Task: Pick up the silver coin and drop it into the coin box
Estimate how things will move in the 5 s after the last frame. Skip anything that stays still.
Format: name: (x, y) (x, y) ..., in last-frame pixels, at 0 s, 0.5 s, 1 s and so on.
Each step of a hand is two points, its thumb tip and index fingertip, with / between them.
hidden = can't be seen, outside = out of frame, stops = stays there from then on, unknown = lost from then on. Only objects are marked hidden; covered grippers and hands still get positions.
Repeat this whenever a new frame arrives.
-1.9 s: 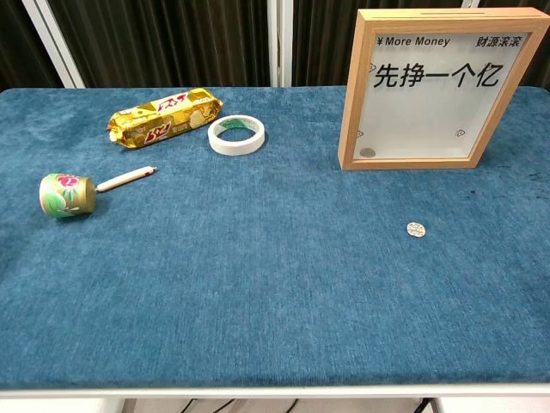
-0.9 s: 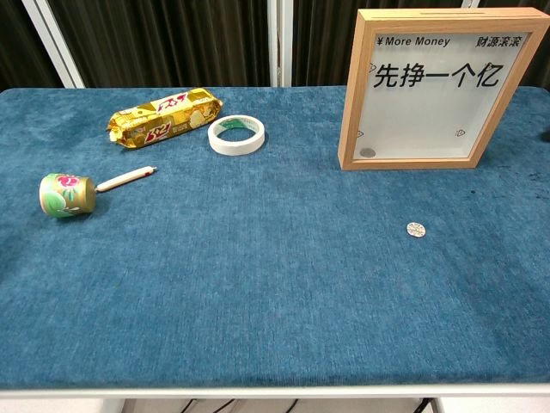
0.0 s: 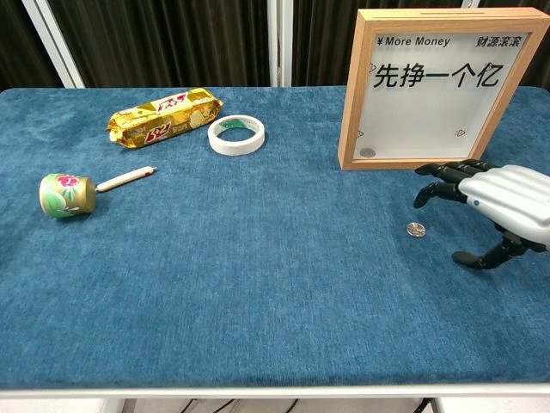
silver coin: (416, 230) (416, 230) (416, 230) (416, 228) (419, 231) (434, 236) (443, 237) (443, 238) (442, 236) (442, 232) (449, 207)
right robot hand: (453, 256)/(416, 206) (439, 246)/(410, 210) (433, 246)/(412, 225) (428, 243)/(411, 230) (428, 241)/(415, 233) (431, 241)/(433, 238) (437, 240)/(441, 238) (437, 241)/(442, 239) (436, 238)/(440, 237) (437, 233)/(443, 232) (447, 210)/(452, 208)

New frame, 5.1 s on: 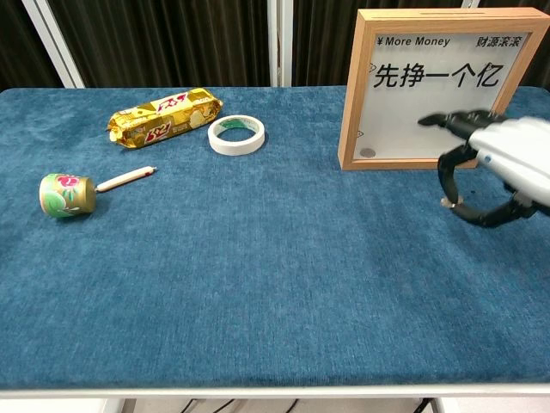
silver coin: (451, 201) (507, 65) hidden hidden hidden hidden (475, 0) (470, 3) (465, 7) (444, 42) (400, 123)
right robot hand: (449, 205)/(454, 202) (505, 63)/(504, 53) outside outside outside outside (473, 0)/(478, 0) (469, 1)/(473, 0) (464, 4)/(468, 2) (458, 6)/(465, 2) (450, 7)/(466, 0)

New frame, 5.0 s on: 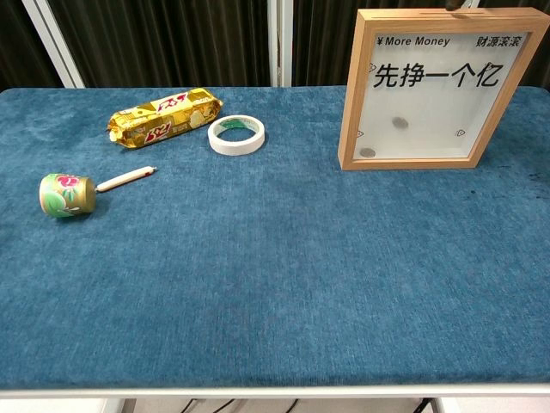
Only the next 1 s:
silver coin: (400, 123) (383, 152) (383, 152)

